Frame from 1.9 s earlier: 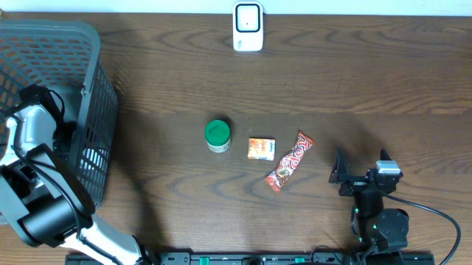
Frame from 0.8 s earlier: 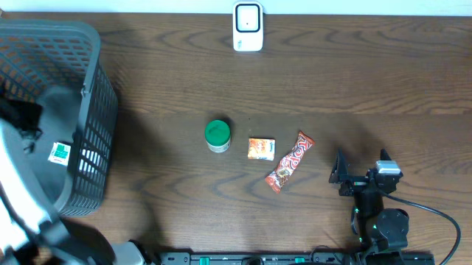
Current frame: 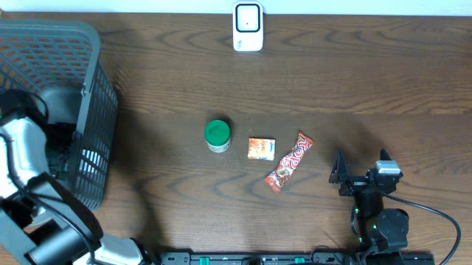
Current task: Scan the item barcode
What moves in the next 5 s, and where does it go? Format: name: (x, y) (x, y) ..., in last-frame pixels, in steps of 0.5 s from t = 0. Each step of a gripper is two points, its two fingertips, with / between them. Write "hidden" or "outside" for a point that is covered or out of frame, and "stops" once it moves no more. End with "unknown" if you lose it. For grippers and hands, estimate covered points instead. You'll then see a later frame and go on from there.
white and green box: (77, 157) hidden hidden (76, 149) (60, 116) (47, 95) (90, 83) (186, 94) (252, 119) (263, 124) hidden
robot's left gripper: (67, 174)/(78, 142) (83, 180)/(94, 151) (84, 173)/(89, 161) (69, 156)/(75, 143) (47, 133)/(53, 117) (58, 117)/(67, 102) (91, 97)/(101, 85) (190, 108)/(204, 109) (241, 131)/(254, 135) (255, 134)/(267, 128) (270, 147)/(277, 135)

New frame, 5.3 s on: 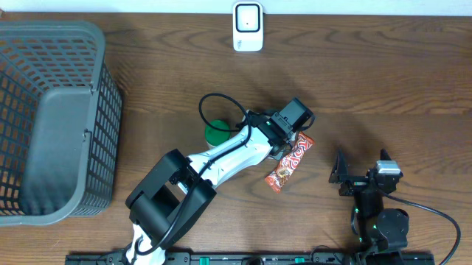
small orange packet: hidden hidden hidden (263, 149) (263, 149) (251, 159) (238, 169) (235, 172) stops
robot's left gripper: (275, 147)/(284, 126) (257, 135)/(278, 117) (224, 133)/(248, 125) (258, 131)/(259, 131) (267, 135)/(268, 135) (265, 143)/(266, 143) (235, 151)/(236, 151) (230, 141)/(249, 140) (198, 136)/(231, 134) (157, 132)/(197, 124) (100, 154)/(143, 139)
robot's right gripper: (339, 149)/(379, 149) (339, 149)/(379, 149) (339, 149)/(379, 149) (339, 149)/(379, 149) (339, 149)/(379, 149) (339, 149)/(379, 149) (339, 149)/(379, 149) (339, 149)/(379, 149) (316, 157)/(347, 150) (308, 147)/(337, 150) (284, 158)/(313, 169)

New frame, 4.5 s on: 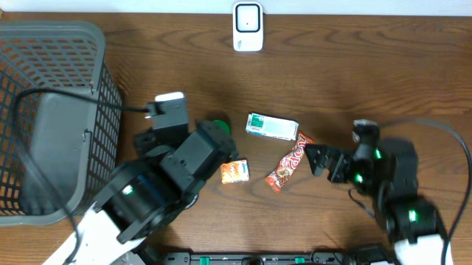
white and green box: (272, 127) (272, 127) (272, 127) (272, 127) (271, 126) (260, 120) (249, 114) (243, 111) stops
red candy bar: (290, 161) (290, 161) (290, 161) (289, 162) (287, 164) (272, 166) (257, 168) (251, 174) (256, 185) (261, 197) (266, 199)
robot's left gripper: (154, 132)/(194, 123) (98, 156)/(141, 140) (102, 166)/(143, 149) (103, 167)/(144, 149) stops
robot's right gripper: (306, 146)/(336, 150) (283, 160)/(312, 173) (272, 171)/(297, 189) (272, 165)/(291, 179) (282, 172)/(288, 176) (270, 164)/(270, 164) (260, 175)/(260, 175) (255, 179)/(255, 179) (260, 182)/(266, 189) (281, 191)/(283, 192) (279, 188)/(279, 188)

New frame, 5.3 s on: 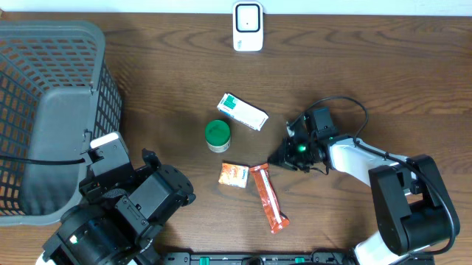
robot's right gripper: (269, 160)/(269, 160) (272, 165)/(292, 177) (273, 177)/(288, 183) (256, 197)/(273, 202) (258, 199)/(268, 202) (263, 202)/(263, 202) (263, 189)/(263, 189) (263, 197)/(263, 197) (262, 201)/(262, 201) stops

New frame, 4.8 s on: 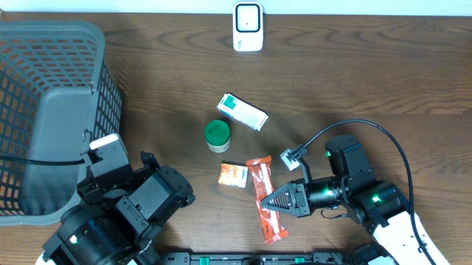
red candy bar: (266, 199) (271, 173) (275, 100) hidden (261, 29) (267, 29) hidden hidden hidden hidden (454, 166)
robot's right gripper: (263, 204)/(263, 204) (267, 174)/(267, 174) (270, 97)/(270, 97) (272, 50)/(272, 50) (265, 21)/(265, 21) (272, 27)/(272, 27) (263, 34)/(263, 34) (391, 37)/(391, 37) (470, 129)/(470, 129) (448, 137)/outside (379, 83)/(399, 99)

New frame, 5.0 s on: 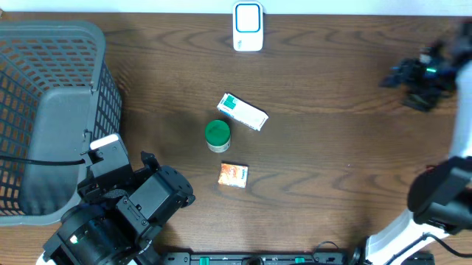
robot's right gripper: (379, 83)/(399, 99) (257, 97)/(285, 83) (249, 119)/(272, 105) (245, 121)/(258, 112) (255, 118)/(259, 116) (265, 111)/(268, 110) (254, 121)/(276, 110) (242, 127)/(266, 109) (251, 123)/(267, 113) (248, 133)/(259, 129) (242, 132)/(251, 131)

